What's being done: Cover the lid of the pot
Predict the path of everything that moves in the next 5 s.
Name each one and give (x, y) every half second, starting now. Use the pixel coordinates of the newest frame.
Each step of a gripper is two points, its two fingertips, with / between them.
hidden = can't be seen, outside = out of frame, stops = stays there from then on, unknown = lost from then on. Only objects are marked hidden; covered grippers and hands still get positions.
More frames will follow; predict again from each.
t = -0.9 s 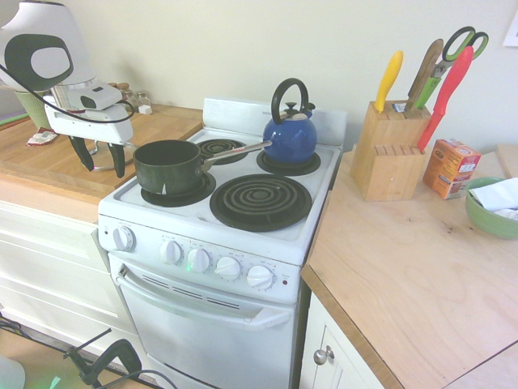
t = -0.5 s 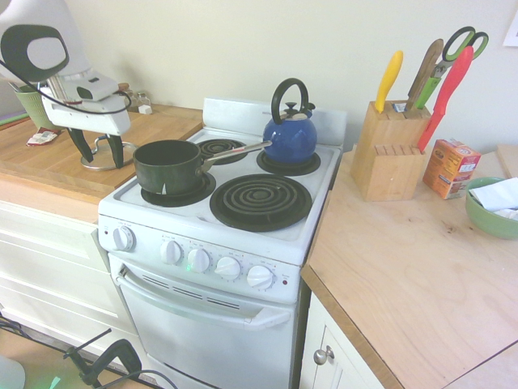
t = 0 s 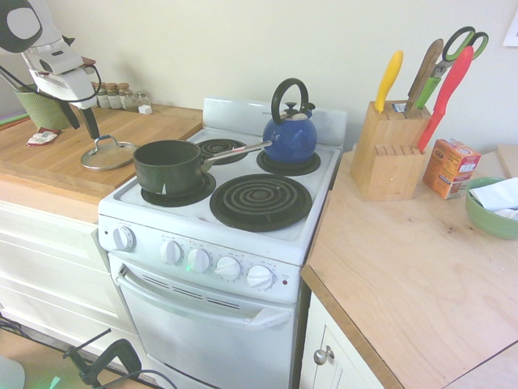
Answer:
glass pot lid: (109, 155) (109, 155) (109, 155) (109, 155) (109, 154) (111, 151) (133, 137) (153, 127) (164, 141) (168, 147) (164, 148)
gripper: (94, 135)/(78, 126) (110, 145)/(105, 134) (108, 150)/(103, 140) (107, 149)/(104, 142) (105, 148)/(104, 145) (106, 140)/(106, 140) (113, 97)/(113, 97) (154, 115)/(154, 115) (166, 130)/(166, 130) (168, 134)/(168, 134) (163, 131)/(163, 131)

